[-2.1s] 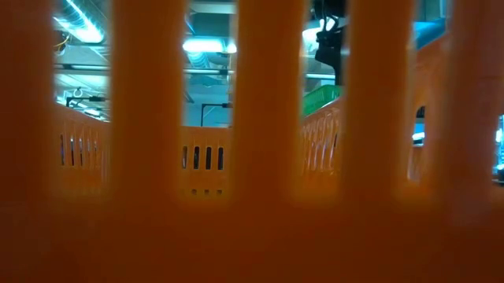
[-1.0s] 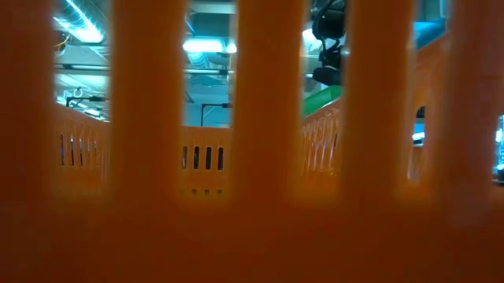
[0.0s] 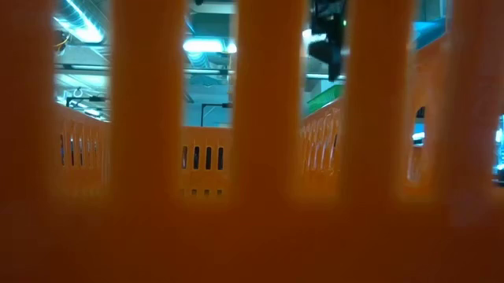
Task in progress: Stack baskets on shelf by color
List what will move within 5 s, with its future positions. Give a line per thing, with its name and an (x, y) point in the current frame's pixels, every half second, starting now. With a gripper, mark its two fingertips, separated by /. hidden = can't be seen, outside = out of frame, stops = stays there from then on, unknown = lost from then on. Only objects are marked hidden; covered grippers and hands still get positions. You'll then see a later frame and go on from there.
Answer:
left gripper: (331, 80)/(339, 77) (331, 53)/(337, 49) outside (147, 89)/(164, 89) (144, 116)/(163, 116) (142, 126)/(160, 126) (142, 129)/(158, 129) (145, 136)/(157, 136) (153, 140)/(159, 140) (175, 113)/(181, 113) (220, 70)/(225, 70)

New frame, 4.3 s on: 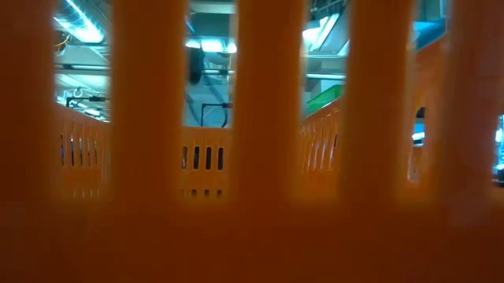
orange plastic basket: hidden hidden (276, 51) (275, 65) (274, 87) (274, 102) (275, 105) (279, 110) stops
left gripper: (157, 130)/(163, 130) (202, 87)/(207, 87) (246, 45)/(251, 45) (265, 41)/(270, 41) (267, 65)/(271, 65) (268, 79)/(273, 79) (268, 81)/(273, 81) (267, 81)/(278, 81) outside outside outside

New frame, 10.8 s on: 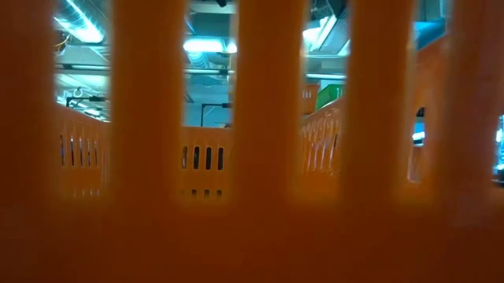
left gripper: outside outside outside outside outside outside outside outside outside (220, 51)/(225, 50) (217, 101)/(221, 100)
right gripper: outside outside (409, 49)/(421, 47) (395, 45)/(407, 44) (394, 48)/(405, 47) (402, 55)/(411, 53) (400, 61)/(409, 59) (400, 61)/(409, 59) (398, 45)/(407, 44) (394, 28)/(403, 27) outside

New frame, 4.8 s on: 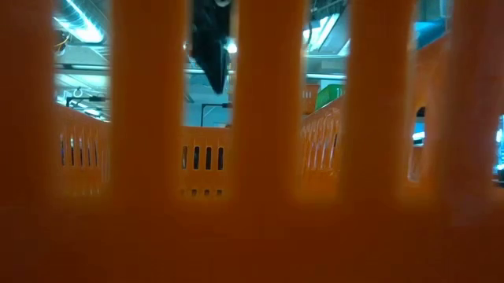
left gripper: (217, 94)/(221, 94) (217, 111)/(221, 110) (220, 119)/(226, 119) (222, 136)/(228, 135) (221, 144)/(227, 144) (220, 148)/(226, 147) (227, 113)/(233, 111) (224, 82)/(236, 84) (220, 55)/(237, 62) (210, 38)/(236, 47) (195, 38)/(233, 42)

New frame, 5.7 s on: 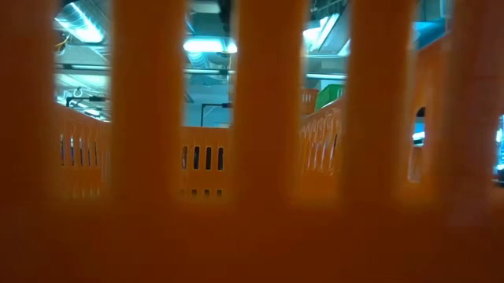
left gripper: (173, 38)/(228, 36) (173, 70)/(224, 68) (172, 102)/(221, 100) (172, 134)/(218, 132) (187, 147)/(220, 146) (203, 161)/(222, 161) (211, 161)/(223, 161) (217, 158)/(224, 158) (228, 128)/(234, 128) (244, 78)/(250, 78) (260, 29)/(266, 29)

